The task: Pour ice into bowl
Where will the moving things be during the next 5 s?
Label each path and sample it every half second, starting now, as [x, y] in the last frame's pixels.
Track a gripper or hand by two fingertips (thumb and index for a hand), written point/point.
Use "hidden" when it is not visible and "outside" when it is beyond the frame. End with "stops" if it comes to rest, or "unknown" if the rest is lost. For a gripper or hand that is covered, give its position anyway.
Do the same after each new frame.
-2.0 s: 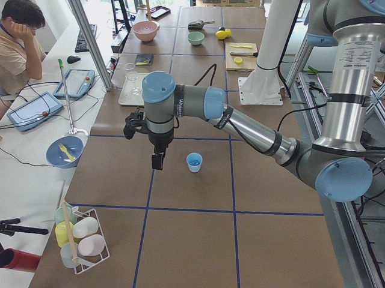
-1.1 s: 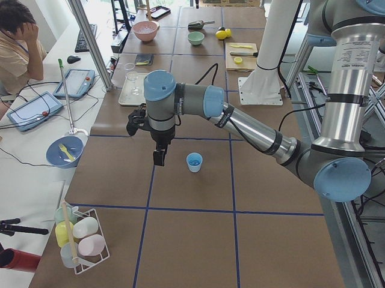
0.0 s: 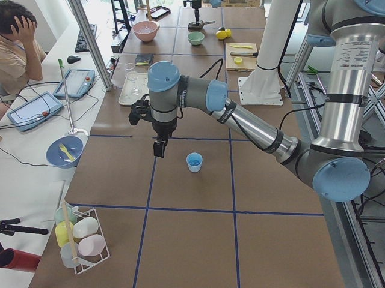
green bowl: [196, 38] [196, 38] [196, 38] [193, 42] [190, 48] [187, 53] hidden hidden hidden hidden hidden
person's hand: [13, 26]/[16, 17] [10, 26]/[13, 17] [8, 26]/[9, 17] [13, 27]/[14, 18] [22, 27]/[22, 19] [30, 27]/[29, 21] [33, 28]/[33, 22] [34, 29]/[35, 23] [36, 30]/[38, 25] [44, 35]/[47, 30] [58, 45]/[61, 39]
robot's left gripper: [162, 156]/[169, 137] [162, 155]/[169, 136] [162, 155]/[169, 136] [162, 155]/[169, 136] [162, 154]/[170, 135] [161, 151]/[169, 132] [159, 152]/[167, 133] [158, 152]/[167, 133] [159, 150]/[167, 131] [156, 145]/[166, 126] [155, 138]/[165, 120]
robot's right gripper: [198, 27]/[197, 23] [197, 32]/[197, 28] [198, 37]/[197, 32] [197, 38]/[197, 36] [195, 37]/[195, 37] [189, 47]/[189, 47] [191, 68]/[191, 68] [194, 82]/[194, 82] [197, 91]/[197, 91] [197, 94]/[197, 94] [189, 86]/[193, 82]

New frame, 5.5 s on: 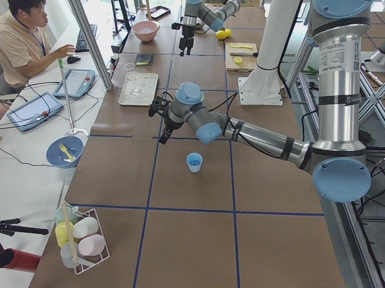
light blue cup: [194, 163] [194, 163] [194, 163] [194, 163] [194, 163] [194, 163] [194, 163] [194, 163] [194, 163] [192, 158] [190, 137]
person's hand: [72, 53]/[75, 47] [73, 56]/[78, 51] [75, 59]/[80, 55] [76, 60]/[81, 58] [76, 60]/[81, 58] [76, 60]/[81, 58] [78, 51]/[83, 48] [81, 38]/[85, 34] [81, 36]/[86, 33] [81, 37]/[85, 34] [79, 45]/[84, 41]
robot's left gripper: [161, 141]/[170, 126] [182, 156]/[188, 140] [194, 162]/[199, 146] [203, 170]/[206, 155] [202, 172]/[202, 156] [198, 172]/[198, 157] [195, 169]/[196, 155] [193, 172]/[194, 158] [191, 174]/[192, 160] [187, 172]/[188, 162] [180, 152]/[183, 143]

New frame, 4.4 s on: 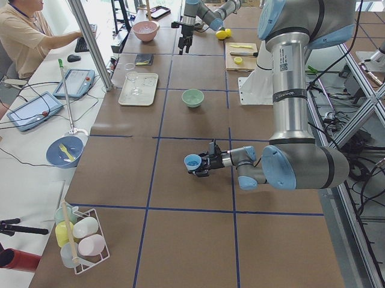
light blue cup: [193, 164] [190, 143] [188, 122] [185, 101] [185, 99] [185, 98] [187, 99] [189, 100] [191, 98] [193, 97] [196, 97]
person's hand: [82, 35]/[86, 32] [80, 43]/[84, 39] [78, 50]/[82, 46] [76, 57]/[80, 53] [75, 57]/[79, 53] [73, 57]/[77, 52] [76, 51]/[81, 47] [79, 45]/[85, 42] [76, 47]/[82, 44] [75, 53]/[80, 50] [75, 60]/[80, 58]
robot's left gripper: [188, 172]/[189, 162] [183, 160]/[185, 151] [178, 130]/[182, 123] [177, 105]/[182, 102] [177, 102]/[182, 103] [178, 95]/[183, 100] [180, 97]/[186, 105] [182, 98]/[188, 106] [185, 96]/[191, 105] [187, 96]/[193, 105] [190, 96]/[197, 104]

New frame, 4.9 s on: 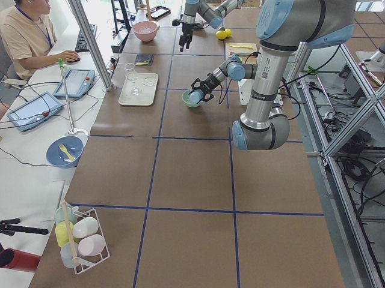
light blue cup: [196, 97] [196, 98] [192, 106] [188, 116] [185, 129] [183, 142] [185, 152] [187, 158] [188, 161] stops
person's hand: [75, 60]/[80, 58] [75, 60]/[80, 58] [54, 37]/[57, 32] [35, 16]/[35, 9] [35, 15]/[36, 8] [36, 15]/[38, 8] [40, 18]/[43, 12] [58, 39]/[62, 35] [75, 61]/[81, 58] stops
robot's left gripper: [189, 96]/[196, 104] [187, 101]/[195, 106] [187, 112]/[192, 112] [186, 122]/[189, 118] [183, 137]/[184, 130] [180, 155]/[180, 146] [183, 164]/[182, 154] [183, 166]/[182, 156] [185, 171]/[183, 161] [188, 174]/[185, 161] [194, 174]/[194, 160]
robot's right gripper: [182, 53]/[188, 50] [184, 57]/[189, 54] [185, 58]/[190, 55] [185, 58]/[190, 55] [184, 58]/[190, 55] [184, 58]/[189, 55] [185, 57]/[190, 55] [185, 58]/[190, 55] stops

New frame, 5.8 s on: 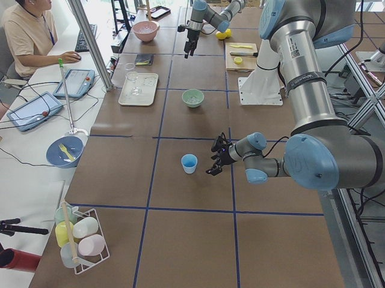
green bowl: [192, 98] [192, 98] [192, 98] [192, 98] [192, 98] [190, 85] [186, 69] [187, 54] [192, 39] [194, 39] [194, 42]
robot's left gripper: [207, 172]/[212, 159] [208, 175]/[216, 163] [198, 181]/[210, 169] [176, 187]/[191, 177] [173, 187]/[188, 176] stops
robot's right gripper: [187, 60]/[192, 57] [190, 65]/[195, 62] [193, 73]/[198, 71] [194, 89]/[198, 85] [197, 98]/[200, 94] [192, 91]/[192, 91] [188, 66]/[189, 65] [189, 42]/[189, 41] [194, 35]/[194, 34] [195, 41]/[195, 40] [194, 42]/[194, 40]

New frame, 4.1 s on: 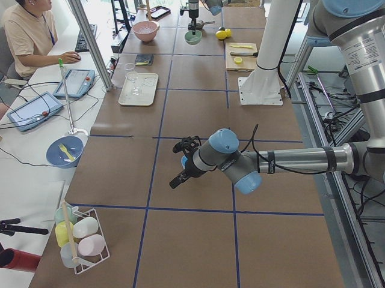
robot's left gripper: [172, 186]/[187, 175] [172, 186]/[187, 175] [172, 186]/[186, 175] [172, 186]/[187, 175] [157, 184]/[169, 168] [159, 184]/[167, 165] [169, 188]/[176, 167] [173, 185]/[179, 165] [173, 184]/[179, 163] [170, 181]/[177, 161] [169, 185]/[176, 164]
robot's right gripper: [195, 35]/[195, 35] [195, 41]/[195, 41] [194, 41]/[194, 39] [187, 26]/[189, 22] [190, 7]/[189, 4] [194, 3]/outside [195, 6]/[194, 2] [197, 7]/[195, 4] [198, 8]/[195, 5] [198, 7]/[195, 3] [197, 6]/[194, 1]

